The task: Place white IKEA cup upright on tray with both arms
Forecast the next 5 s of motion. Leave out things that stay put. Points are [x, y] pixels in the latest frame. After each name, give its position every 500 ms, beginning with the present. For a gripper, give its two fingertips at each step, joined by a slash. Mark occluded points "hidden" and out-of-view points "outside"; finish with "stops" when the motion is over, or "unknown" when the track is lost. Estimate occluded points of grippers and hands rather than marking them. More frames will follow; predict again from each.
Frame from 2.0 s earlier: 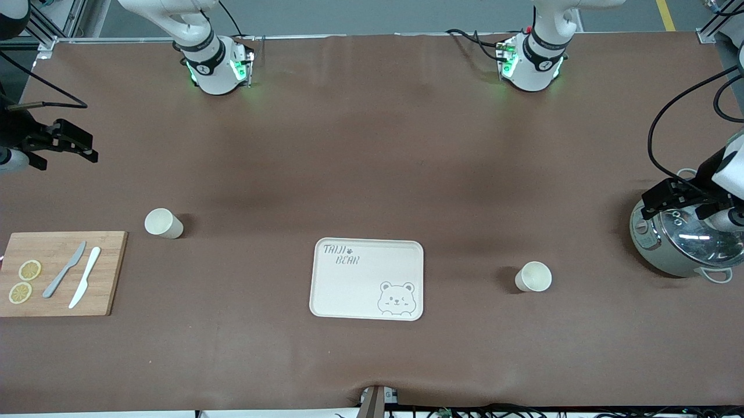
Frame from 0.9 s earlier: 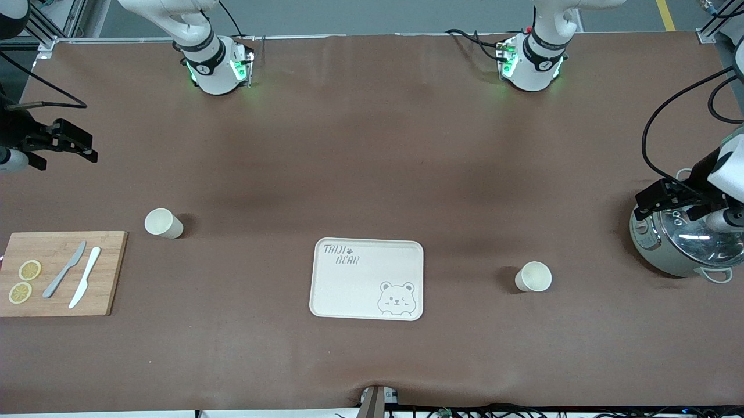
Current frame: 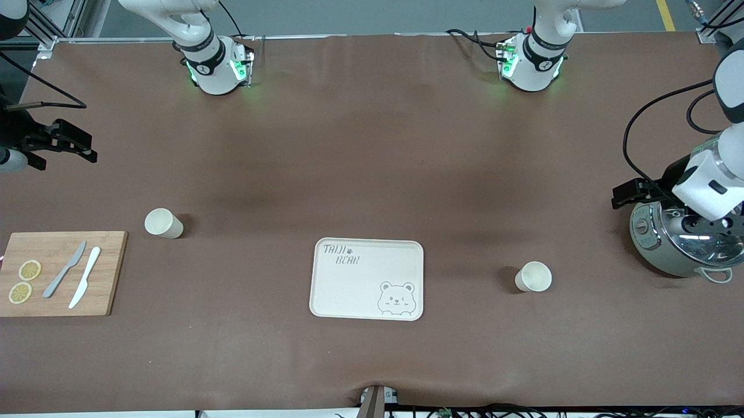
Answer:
robot's left gripper: [615, 205]/[660, 205] [609, 209]/[652, 208] [569, 232]/[611, 230] [557, 254]/[598, 253] [554, 269]/[592, 268] [549, 281]/[586, 280] [541, 283]/[576, 281] [540, 283]/[574, 281] [536, 283]/[570, 281] stops
robot's right gripper: [48, 166]/[94, 159] [47, 166]/[94, 159] [46, 166]/[93, 159] [47, 167]/[93, 160] [44, 167]/[90, 161] [45, 168]/[91, 162] [45, 168]/[91, 162] [46, 169]/[92, 163] [50, 172]/[96, 166] [54, 175]/[99, 169] [60, 180]/[104, 174]

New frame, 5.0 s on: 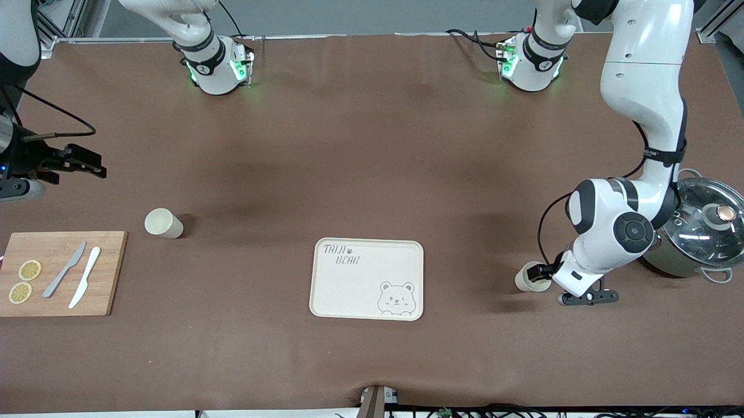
white cup: [534, 276] [534, 276] [534, 276] [534, 276] [534, 277] [536, 282] [538, 284] [542, 279] [530, 267] [502, 260] [464, 256]
robot's left gripper: [534, 279]/[566, 277] [536, 281]/[568, 278] [535, 283]/[566, 280] [535, 284]/[565, 281] [537, 284]/[553, 282] [544, 284]/[545, 284] [545, 286]/[546, 286] [552, 280]/[554, 280] [539, 266]/[541, 266] [511, 260]/[513, 259] [476, 257]/[478, 257]
robot's right gripper: [60, 180]/[104, 174] [60, 180]/[103, 175] [66, 186]/[108, 181] [71, 189]/[112, 185] [73, 192]/[113, 188] [77, 194]/[115, 191] [81, 195]/[115, 201] [92, 203]/[125, 210] [103, 206]/[134, 213] [115, 211]/[145, 218] [127, 214]/[153, 220]

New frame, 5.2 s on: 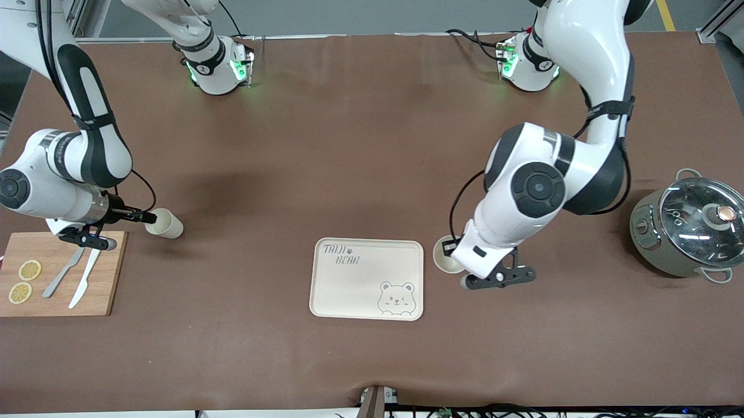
white cup: [450, 254] [428, 261] [402, 266] [387, 267] [386, 272] [390, 275] stops
white cup: [164, 223] [164, 223] [163, 223] [159, 224] [154, 225] [151, 225] [150, 224] [155, 226] [171, 232] [183, 239] [199, 245]
robot's left gripper: [462, 255]/[464, 255] [441, 264]/[442, 263] [412, 269]/[413, 268] [395, 268]/[396, 267] [394, 275]/[396, 275] [400, 276]/[401, 276] [402, 277]/[404, 277] [400, 278]/[406, 278] [390, 283]/[418, 279] [412, 284]/[446, 279] [503, 277]/[542, 275]
robot's right gripper: [132, 214]/[154, 219] [146, 219]/[156, 221] [151, 220]/[152, 221] [146, 220]/[147, 221] [141, 222]/[142, 223] [138, 223]/[139, 223] [137, 222]/[138, 223] [141, 222]/[142, 222] [160, 228]/[161, 229] [170, 233]/[171, 234] [191, 243]/[192, 243]

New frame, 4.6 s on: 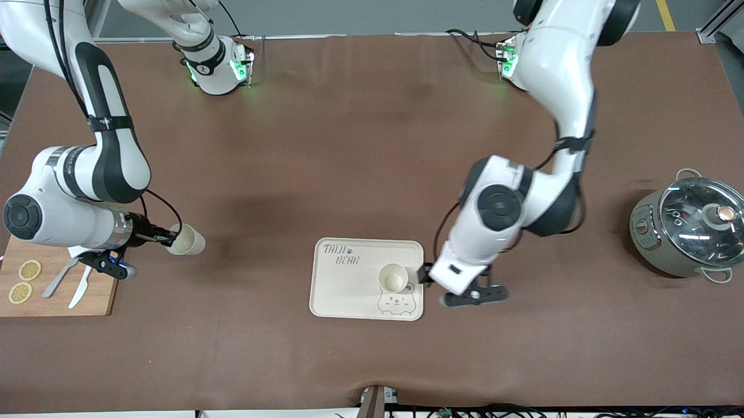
white cup: [185, 240] [203, 247] [221, 253] [246, 258] [274, 262] [302, 264] [323, 264] [331, 263] stops
robot's left gripper: [429, 283]/[466, 279] [518, 275]/[556, 273] [528, 272]/[567, 271] [542, 279]/[582, 277] [577, 254]/[621, 251] [598, 219]/[644, 216] [604, 217]/[650, 214] [608, 214]/[656, 215] [627, 207]/[675, 205] stops
robot's right gripper: [174, 235]/[175, 236] [196, 244]/[197, 245] [210, 247]/[211, 248] [236, 251]/[237, 252] [259, 257]/[260, 258] [295, 259]/[296, 260] [318, 254]/[318, 255] [324, 255]/[325, 256] [316, 249]/[331, 264] [308, 250]/[328, 272] [274, 245]/[296, 271]

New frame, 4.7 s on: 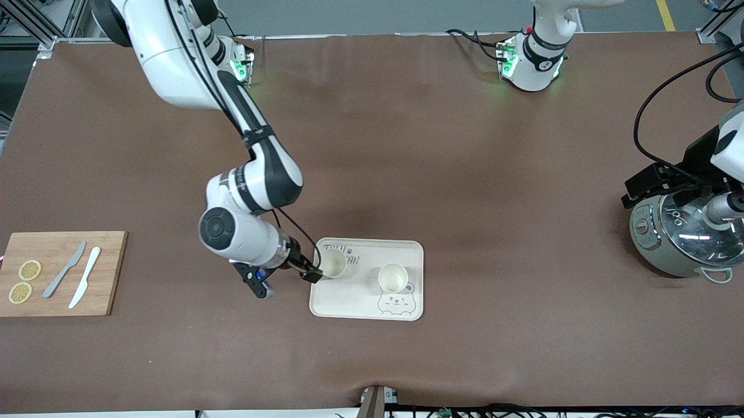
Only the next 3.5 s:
robot's right gripper: [299, 250]/[320, 273] [258, 248]/[279, 275] [221, 251]/[245, 277] [186, 238]/[215, 259] [156, 229]/[190, 246] [119, 220]/[158, 227] [80, 208]/[123, 207] [63, 188]/[109, 185]

